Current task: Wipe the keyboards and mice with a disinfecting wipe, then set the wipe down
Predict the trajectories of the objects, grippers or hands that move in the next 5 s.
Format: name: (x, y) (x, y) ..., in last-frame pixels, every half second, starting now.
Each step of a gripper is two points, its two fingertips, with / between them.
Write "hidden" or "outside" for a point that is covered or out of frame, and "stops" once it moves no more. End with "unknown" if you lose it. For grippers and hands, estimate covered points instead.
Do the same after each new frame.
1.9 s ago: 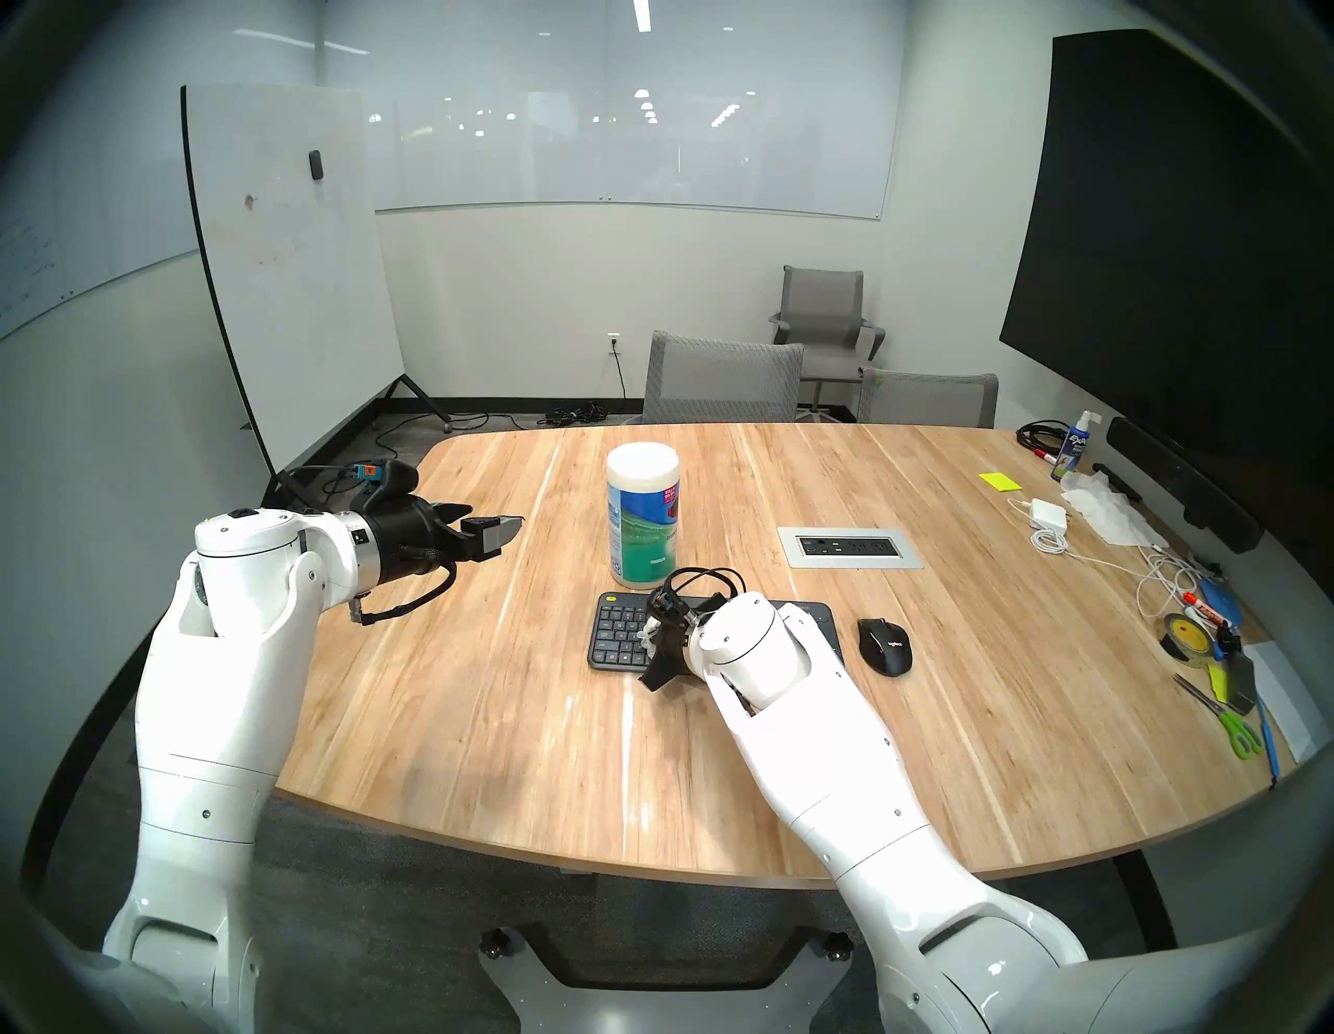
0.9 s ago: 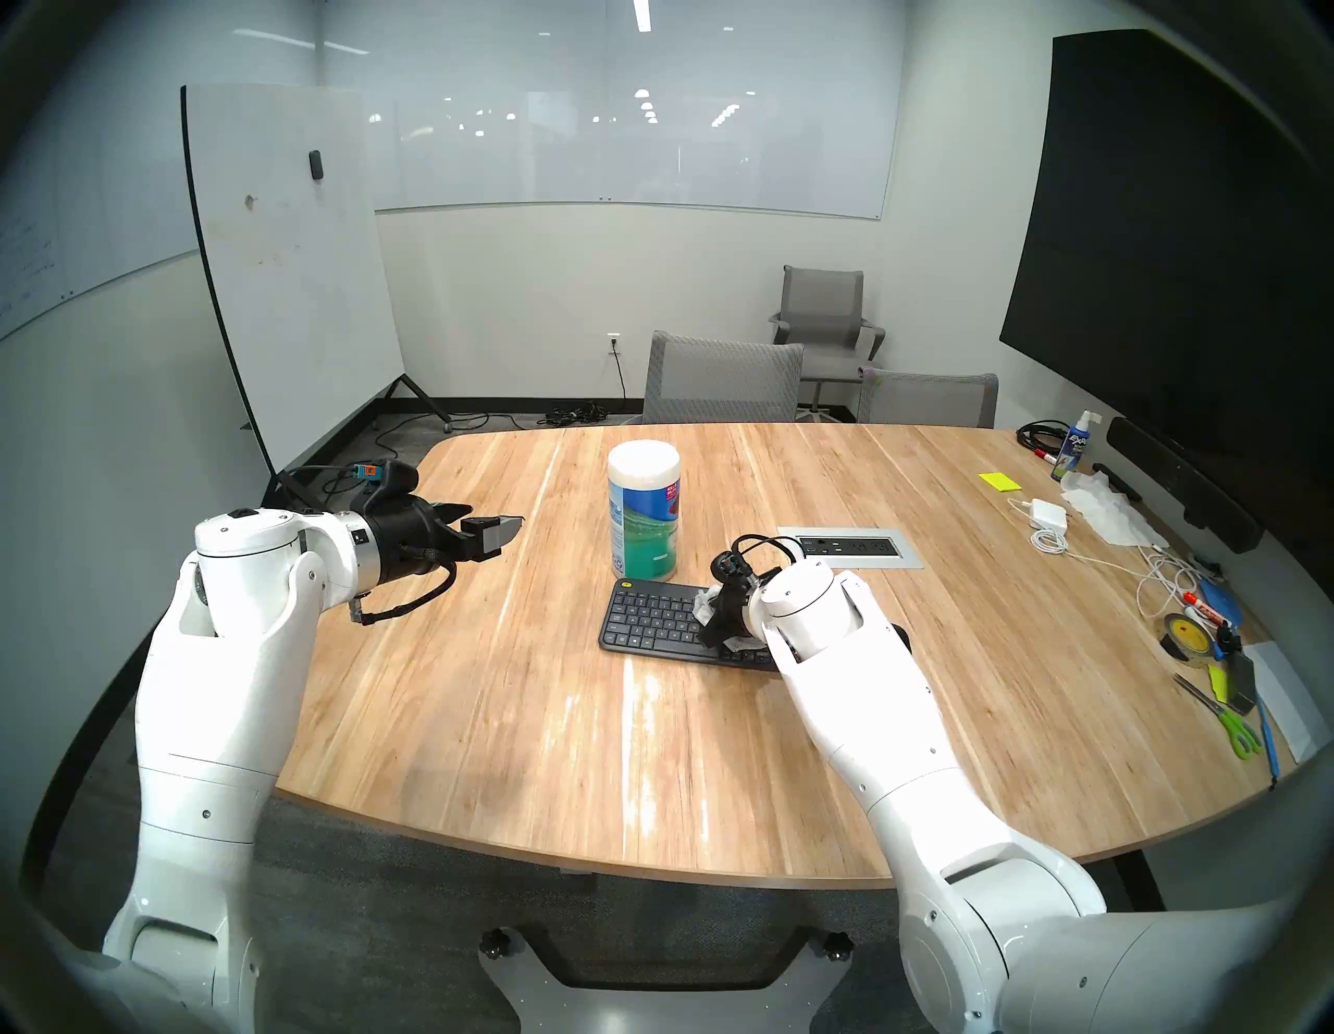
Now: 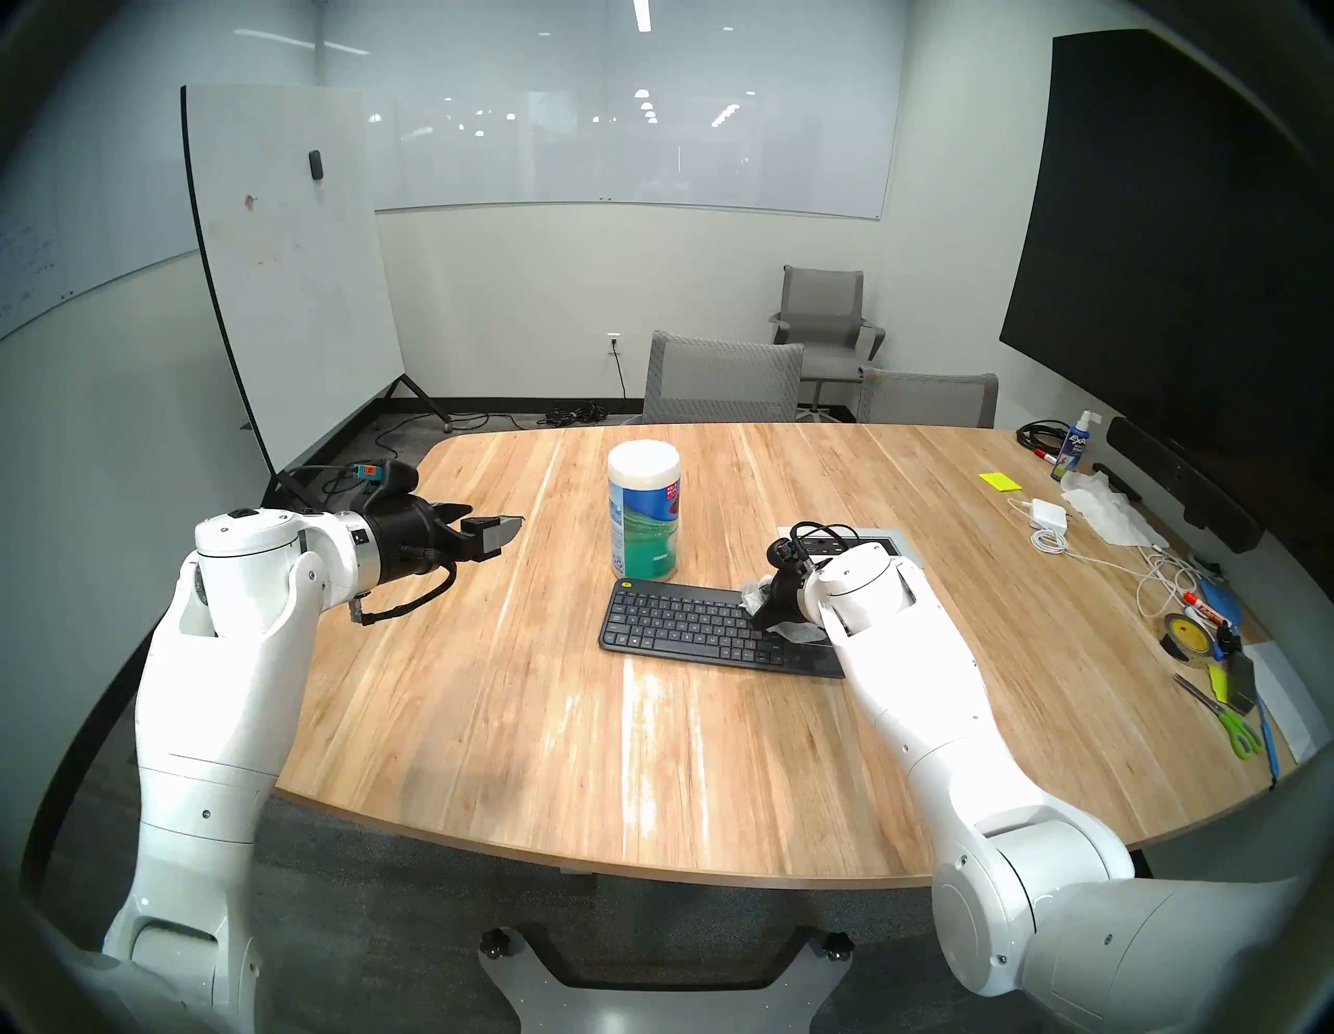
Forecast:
white disinfecting wipe: (777, 611) (798, 604) (807, 586) (842, 577) (885, 570) (918, 576) (937, 598) (930, 622) (917, 644) (901, 652) (887, 653)
robot's right gripper: (764, 589)/(762, 590) (793, 581)/(792, 582) (809, 550)/(808, 551) (850, 537)/(848, 538) (895, 531)/(893, 532) (933, 548)/(932, 549) (946, 580)/(945, 581) (952, 606)/(951, 608) (914, 642)/(913, 643) (898, 654)/(897, 655) (871, 657)/(870, 659)

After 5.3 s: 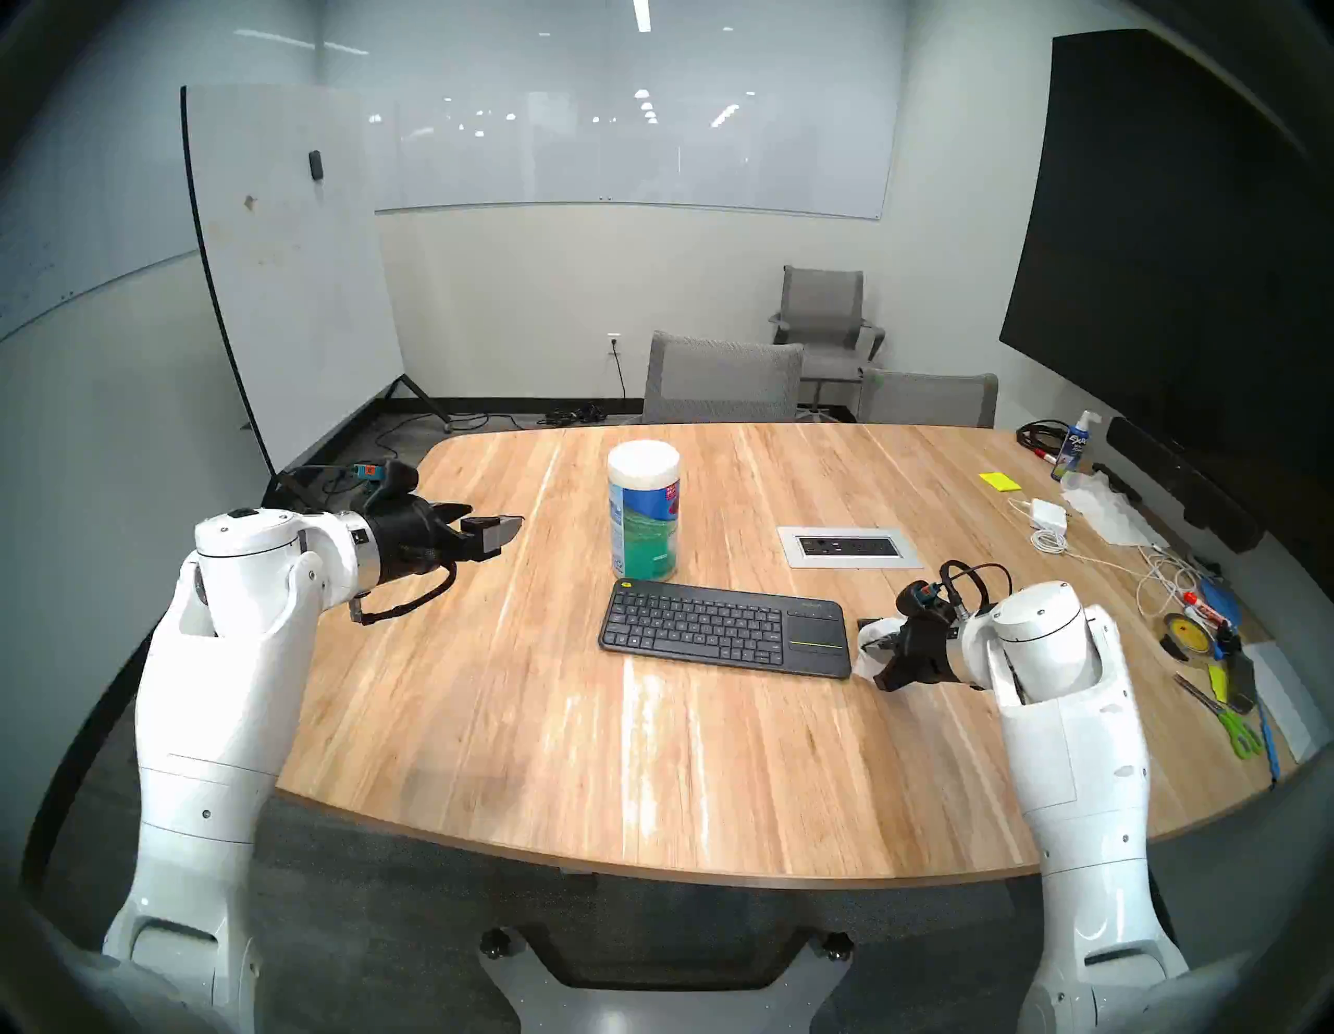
white disinfecting wipe: (882, 650) (892, 650) (898, 644) (896, 643) (894, 642) (890, 640) (882, 632) (868, 628) (856, 630) (862, 627) (886, 616)
robot's right gripper: (867, 647)/(866, 648) (868, 639)/(867, 640) (874, 618)/(873, 618) (869, 610)/(868, 611) (859, 623)/(858, 623) (851, 611)/(850, 612) (842, 588)/(840, 589) (821, 584)/(819, 585) (806, 601)/(805, 602) (833, 596)/(831, 596) (888, 581)/(887, 581)

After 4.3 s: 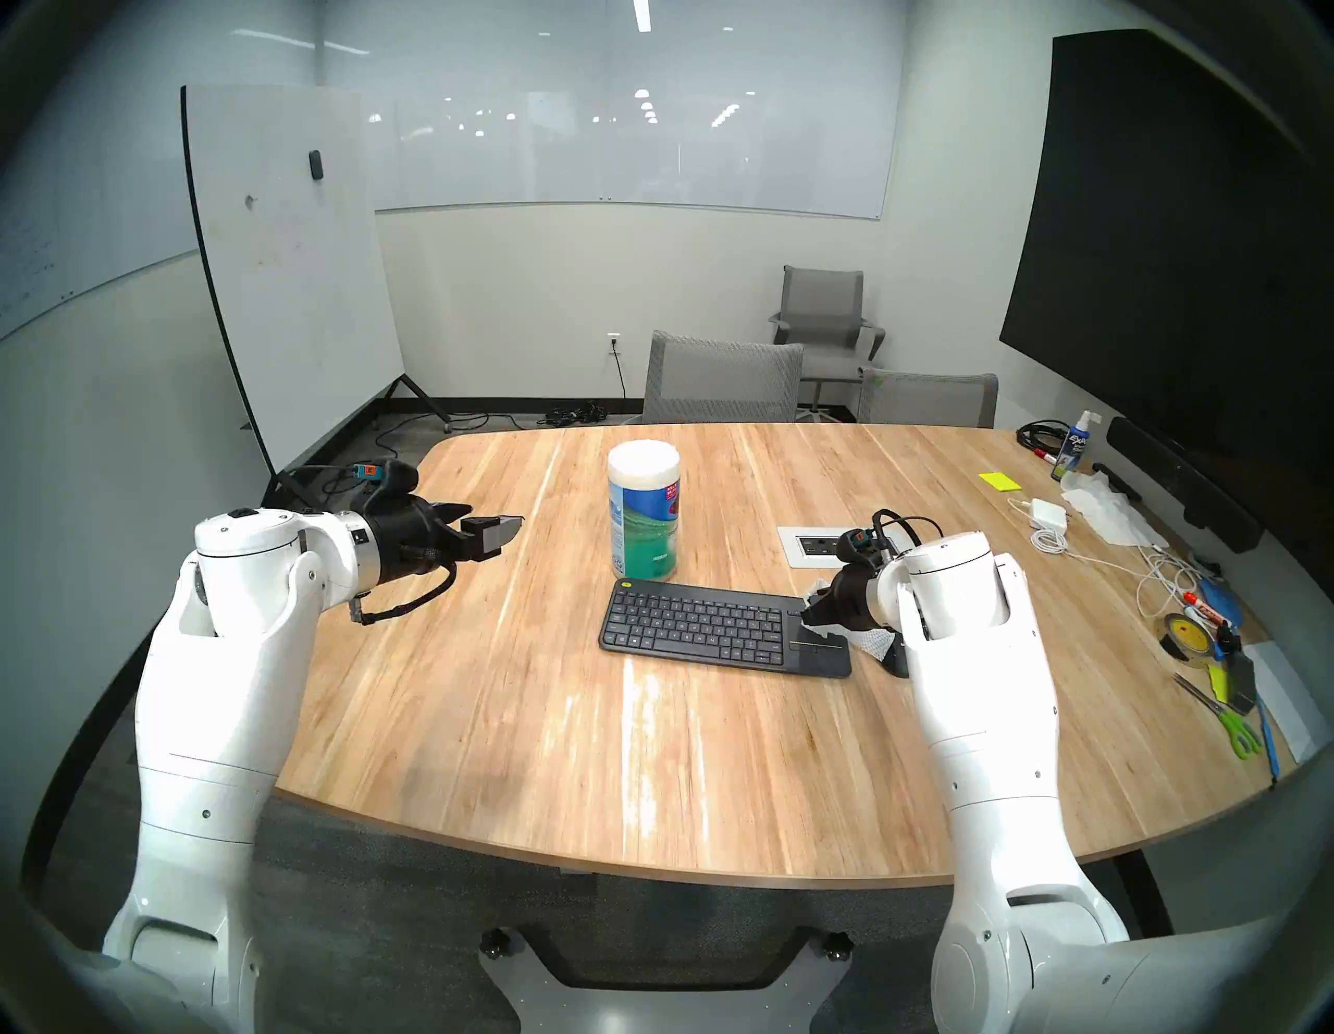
white disinfecting wipe: (853, 632) (876, 620) (900, 609) (920, 603) (926, 616) (939, 621) (973, 607) (992, 600) (973, 617) (925, 640) (903, 623)
robot's right gripper: (814, 600)/(812, 600) (870, 589)/(869, 589) (912, 568)/(910, 568) (937, 570)/(935, 571) (938, 604)/(936, 605) (946, 612)/(944, 613) (1001, 573)/(999, 574) (1020, 562)/(1018, 563) (1000, 578)/(999, 579) (954, 600)/(952, 600) (921, 581)/(919, 581)

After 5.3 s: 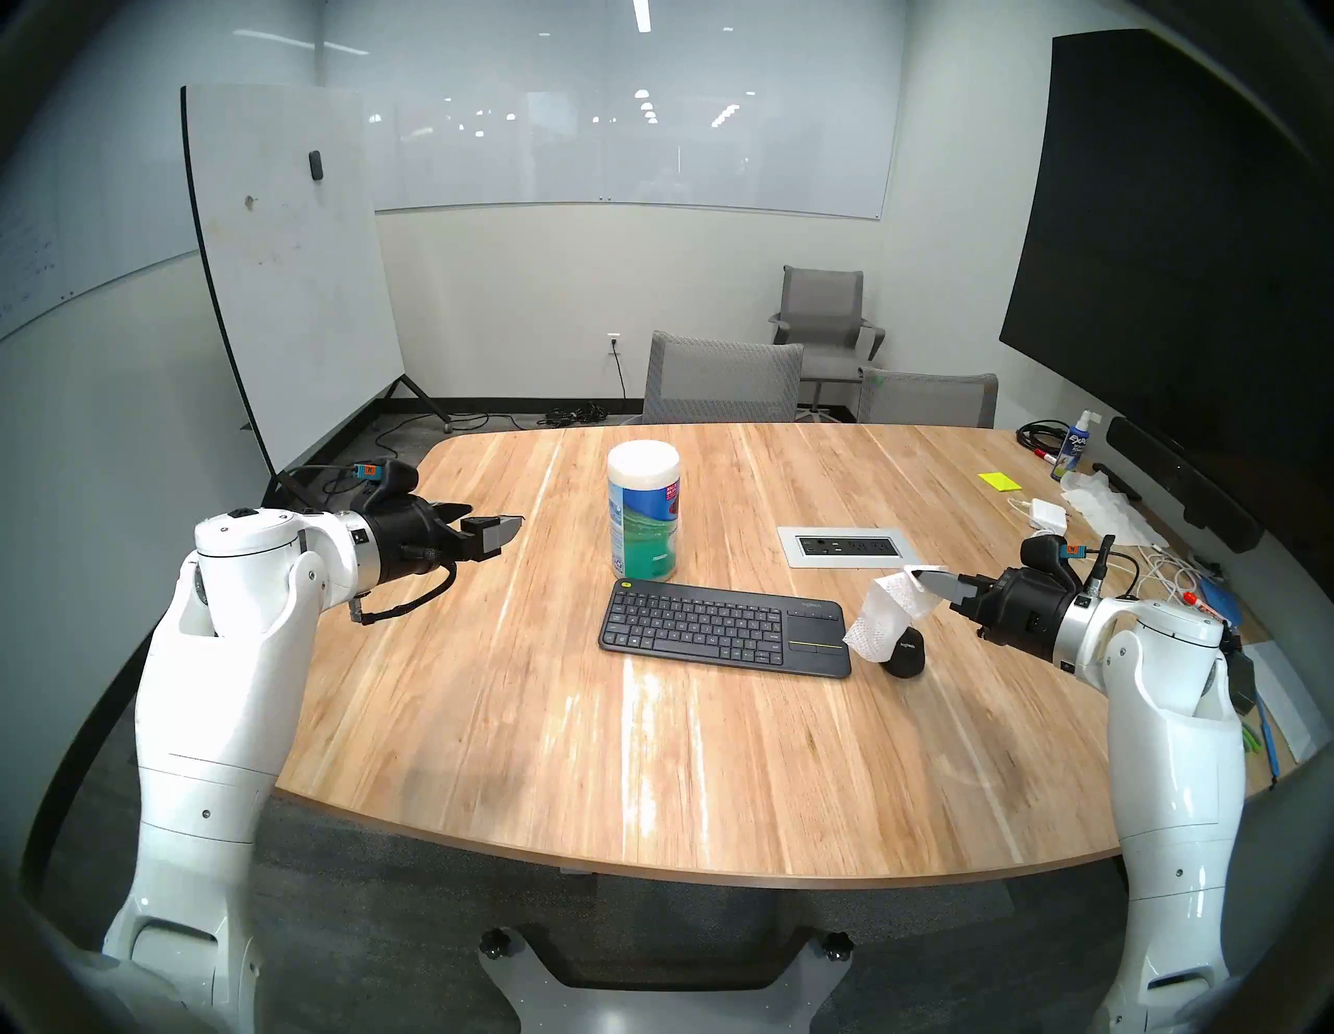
white disinfecting wipe: (890, 613) (896, 609) (899, 615) (900, 617) (900, 617) (907, 612) (927, 594) (936, 582) (943, 578) stops
robot's right gripper: (918, 576)/(916, 576) (928, 571)/(927, 571) (929, 577)/(928, 577) (929, 579)/(928, 579) (929, 579)/(928, 579) (936, 574)/(934, 574) (954, 556)/(952, 556) (961, 544)/(959, 544) (971, 541)/(969, 540) stops

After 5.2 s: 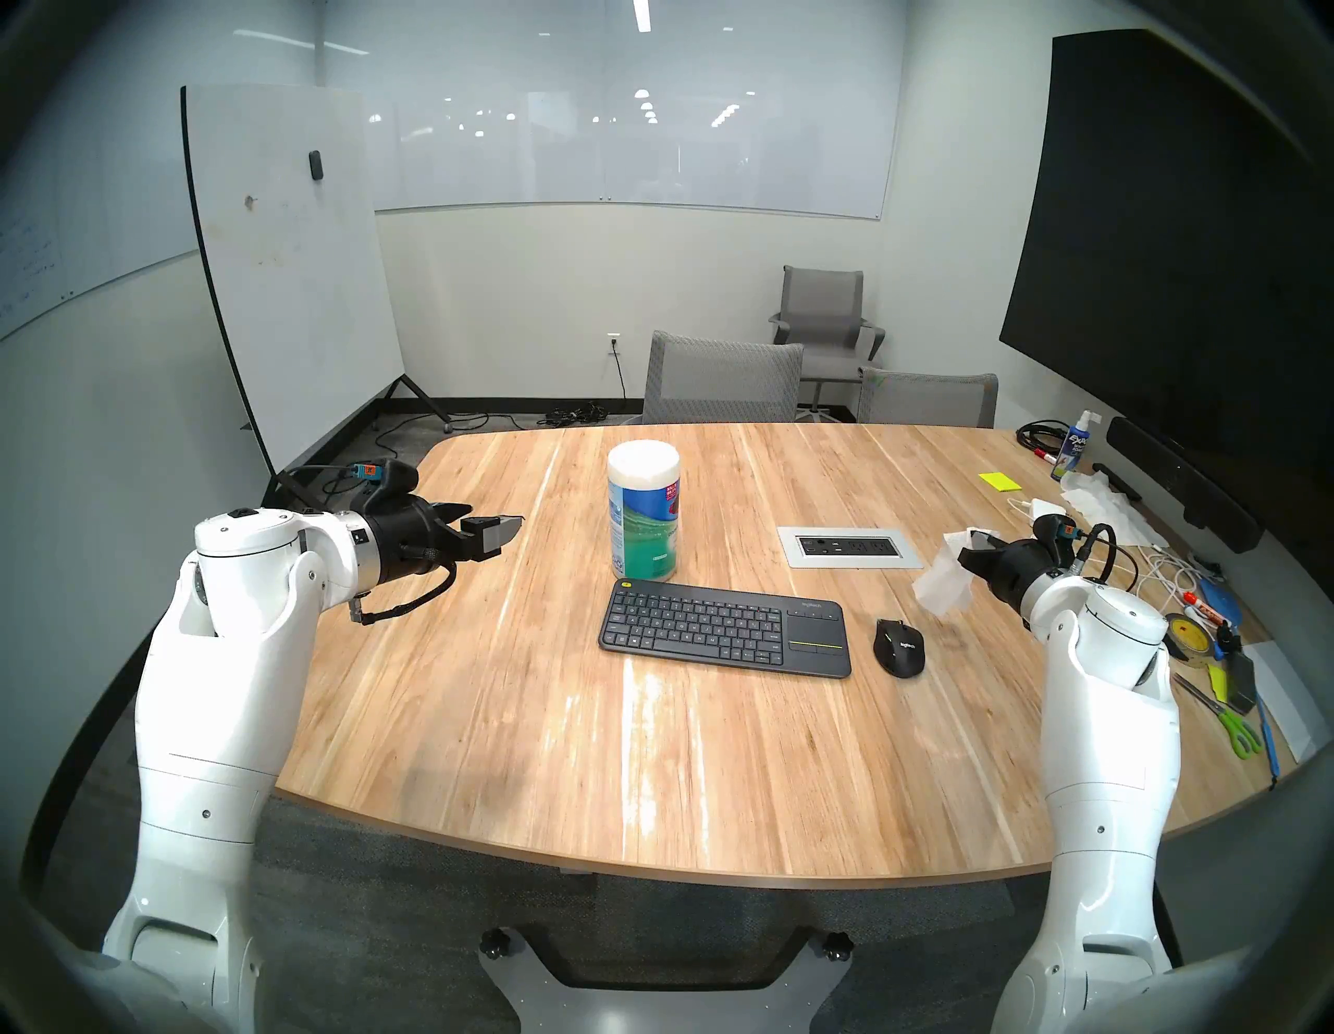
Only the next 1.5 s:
robot's right gripper: (974, 536)/(972, 535) (970, 543)/(968, 543) (970, 542)/(968, 542) (1000, 548)/(950, 536)

